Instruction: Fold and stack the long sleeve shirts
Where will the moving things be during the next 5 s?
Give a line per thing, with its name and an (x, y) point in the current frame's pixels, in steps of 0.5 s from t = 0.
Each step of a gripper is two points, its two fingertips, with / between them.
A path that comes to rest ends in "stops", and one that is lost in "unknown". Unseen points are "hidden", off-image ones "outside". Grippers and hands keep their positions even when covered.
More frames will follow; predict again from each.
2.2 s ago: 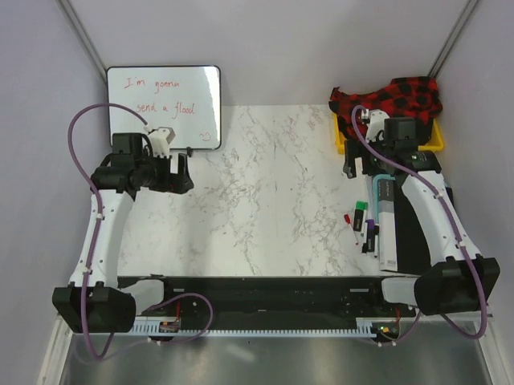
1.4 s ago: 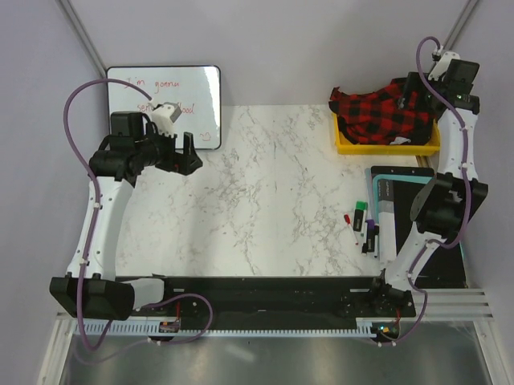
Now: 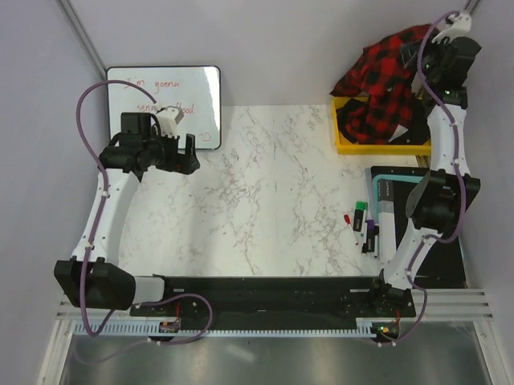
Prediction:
red and black plaid shirt: (384, 85) (343, 49) (276, 128) (265, 205) (264, 204) (259, 197) (253, 184) (250, 176) (259, 193) (268, 211) (275, 225)
robot's left gripper: (174, 158)/(199, 164) (158, 157)/(184, 158) (157, 156)/(182, 157) (193, 198)/(209, 214) (199, 212)/(212, 227) (201, 180)/(201, 180) (197, 144)/(197, 144) (185, 92)/(185, 92) (277, 138)/(277, 138) (285, 246)/(279, 277) (204, 187)/(222, 195)
robot's right gripper: (402, 46)/(402, 46) outside (311, 71)/(321, 66) (321, 190)/(340, 176) (315, 194)/(330, 181) (307, 192)/(318, 178) (293, 174)/(295, 171) (299, 143)/(310, 132) (319, 139)/(331, 133) (320, 164)/(332, 158) (277, 182)/(288, 173)

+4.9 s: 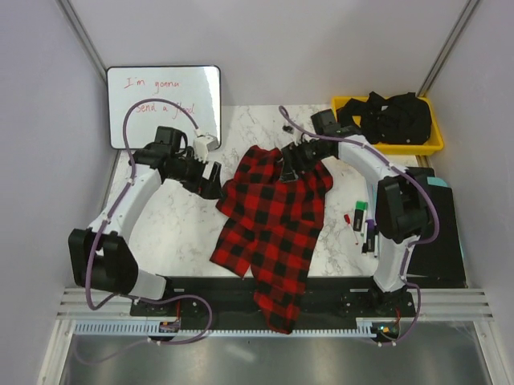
red and black plaid shirt: (275, 225) (273, 221) (268, 210) (273, 208) (275, 212) (266, 215) (260, 223) (257, 225) (254, 228) stops
robot's left gripper: (206, 186)/(223, 195) (191, 190)/(210, 190) (199, 197)/(216, 197) (226, 225)/(238, 229) (194, 172)/(194, 172) (185, 172)/(185, 172) (182, 177)/(182, 177) (183, 175)/(183, 175) (181, 166)/(181, 166) (190, 163)/(190, 163) (193, 166)/(193, 166)
robot's right gripper: (281, 180)/(292, 172) (239, 198)/(246, 188) (253, 159)/(253, 159) (290, 168)/(290, 168) (305, 163)/(305, 163) (290, 277)/(286, 264) (286, 216)/(297, 203) (269, 207)/(269, 207) (253, 236)/(251, 215) (270, 198)/(279, 190) (247, 191)/(254, 182)

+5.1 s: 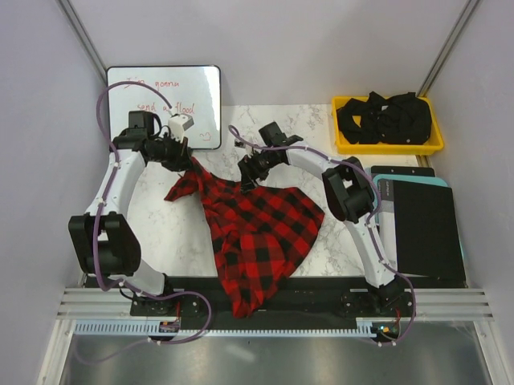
red and black plaid shirt: (254, 229) (258, 232) (270, 233) (270, 233) (275, 239) (278, 237) (279, 236) (274, 220) (266, 195) (272, 200) (284, 211)
robot's left gripper: (193, 166)/(193, 166) (193, 182)/(194, 182) (183, 177)/(196, 183) (187, 189)/(189, 190) (290, 172)/(291, 180) (221, 199)/(230, 208) (233, 218)/(240, 220) (225, 195)/(225, 195) (199, 169)/(199, 169) (208, 179)/(208, 179) (204, 200)/(213, 209)
robot's right gripper: (242, 191)/(248, 182) (268, 193)/(268, 193) (291, 190)/(291, 190) (292, 193)/(292, 193) (289, 184)/(289, 184) (291, 166)/(291, 166) (290, 158)/(290, 158) (308, 145)/(308, 145) (321, 135)/(321, 135) (328, 135)/(328, 135) (339, 152)/(339, 152)

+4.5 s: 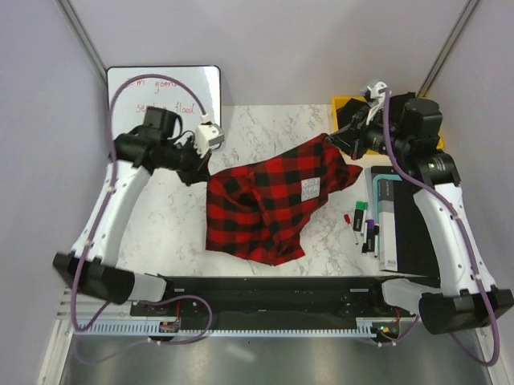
red and black plaid shirt: (273, 201) (285, 212) (286, 213) (286, 213) (277, 186) (276, 140) (287, 151) (274, 205) (259, 224) (267, 233) (267, 233)
robot's left gripper: (211, 178)/(211, 178) (203, 203)/(212, 212) (210, 228)/(217, 234) (213, 237)/(218, 241) (204, 214)/(204, 214) (131, 94)/(131, 94) (64, 111)/(64, 111) (31, 91)/(31, 91) (166, 173)/(166, 173) (175, 167)/(175, 167) (195, 155)/(204, 165)
robot's right gripper: (327, 137)/(327, 137) (340, 153)/(340, 153) (341, 157)/(341, 157) (341, 157)/(341, 157) (342, 148)/(342, 148) (381, 49)/(381, 49) (469, 61)/(469, 61) (506, 40)/(506, 40) (332, 138)/(332, 138) (321, 148)/(322, 148) (326, 135)/(342, 131)

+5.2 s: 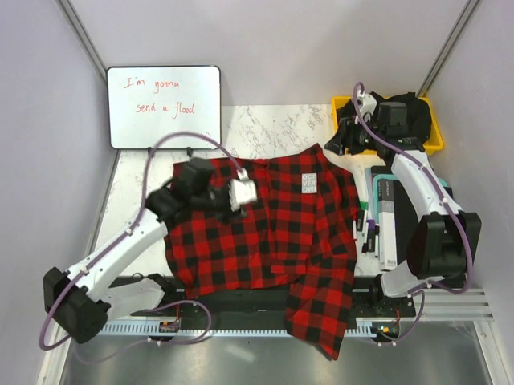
red-capped white marker: (354, 226) (354, 226) (354, 229) (354, 236) stops
robot's left gripper: (246, 199)/(248, 215) (265, 260)/(263, 271) (227, 244)/(226, 254) (216, 232)/(216, 245) (240, 234)/(240, 247) (250, 250)/(246, 266) (263, 258)/(258, 273) (262, 258)/(261, 262) (264, 261)/(260, 275) (267, 258)/(265, 269) (269, 257)/(268, 263)
robot's right gripper: (326, 147)/(337, 144) (342, 185)/(348, 184) (335, 202)/(338, 201) (334, 216)/(337, 215) (339, 218)/(342, 216) (323, 207)/(329, 201) (313, 203)/(319, 197) stops

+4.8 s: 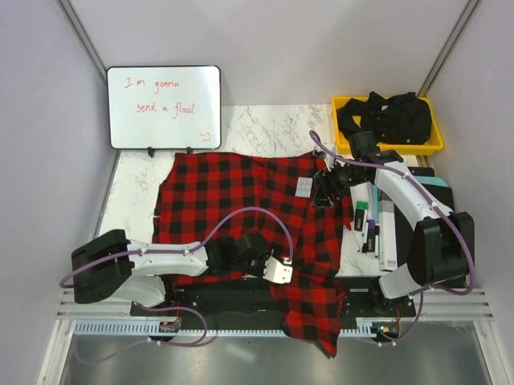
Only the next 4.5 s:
robot's left gripper: (268, 259)/(267, 264) (275, 253)/(274, 259) (270, 259)/(270, 260) (273, 223)/(273, 223) (277, 209)/(277, 209) (271, 193)/(275, 208) (184, 177)/(193, 186) (168, 140)/(176, 147) (173, 142)/(181, 152) (176, 146)/(183, 156)
robot's right gripper: (312, 205)/(321, 194) (312, 205)/(321, 194) (313, 206)/(321, 195) (312, 212)/(318, 189) (294, 222)/(294, 197) (285, 195)/(285, 195) (293, 166)/(293, 166) (304, 157)/(304, 157) (317, 177)/(317, 177) (323, 198)/(323, 198)

